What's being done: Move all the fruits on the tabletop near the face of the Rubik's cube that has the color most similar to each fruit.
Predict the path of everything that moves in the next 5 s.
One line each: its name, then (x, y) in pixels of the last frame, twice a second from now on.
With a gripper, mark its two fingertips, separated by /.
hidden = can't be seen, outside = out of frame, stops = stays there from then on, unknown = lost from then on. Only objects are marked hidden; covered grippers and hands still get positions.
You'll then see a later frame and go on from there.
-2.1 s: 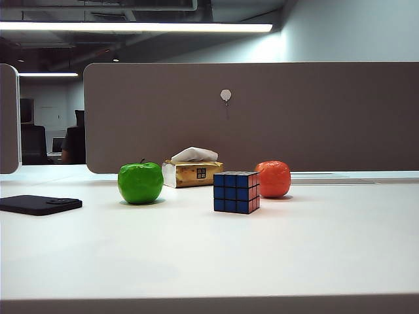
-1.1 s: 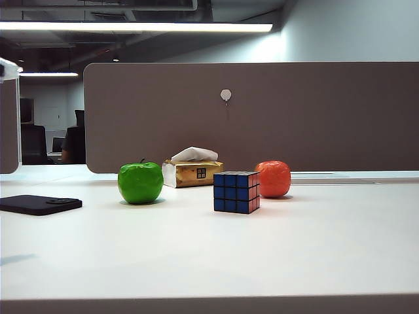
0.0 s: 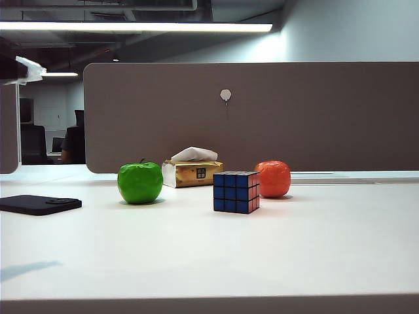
orange fruit: (272, 179) (272, 179) (272, 179) (272, 179) (272, 179) (272, 179) (273, 180) (273, 180) (271, 181) (273, 182) (293, 187)
robot's left gripper: (16, 71)/(16, 71) (30, 75)/(30, 75) (127, 65)/(127, 65) (126, 62)/(126, 62) (125, 73)/(125, 73) (124, 82)/(124, 82) (128, 99)/(128, 99) (130, 94)/(130, 94) (131, 90)/(131, 90) stops
robot's right gripper: outside outside (399, 51)/(399, 51) (315, 83)/(315, 83) (271, 119)/(271, 119) (265, 141)/(265, 141) (263, 156)/(263, 156) (270, 175)/(270, 175) (249, 162)/(249, 162) (256, 170)/(256, 170) (271, 187)/(271, 187)

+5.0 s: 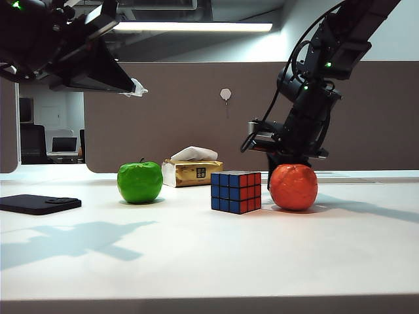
orange fruit: (293, 187) (292, 187) (291, 187) (285, 188) (273, 190) (260, 193) (261, 193) (264, 194) (263, 194) (270, 193) (270, 193)
robot's right gripper: (271, 187)/(271, 187) (313, 187)/(313, 187) (313, 193)/(313, 193) (300, 181)/(300, 181) (299, 185)/(299, 185) (299, 185)/(299, 185) (295, 150)/(295, 150) (264, 149)/(264, 149) (249, 167)/(249, 167) (244, 189)/(244, 189) (241, 194)/(241, 194)

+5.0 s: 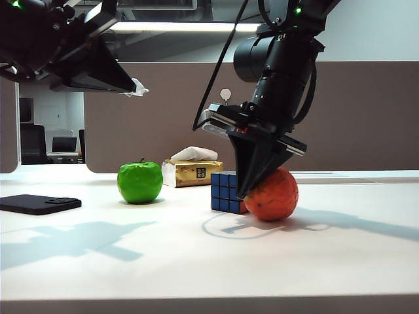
robot's left gripper: (132, 90)/(132, 90) (132, 90)/(132, 90) (132, 90)/(132, 90) (132, 90)/(132, 90) (132, 90)/(132, 90) (96, 59)/(96, 59) outside outside outside outside outside
robot's right gripper: (241, 194)/(241, 194) (239, 193)/(239, 193) (252, 195)/(252, 195) (234, 188)/(234, 188) (204, 115)/(204, 115) (322, 12)/(322, 12) outside outside outside outside outside

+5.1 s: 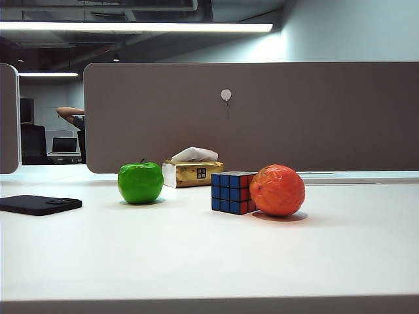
robot's left gripper: outside outside outside outside outside outside (0, 95)/(0, 95) outside outside outside outside

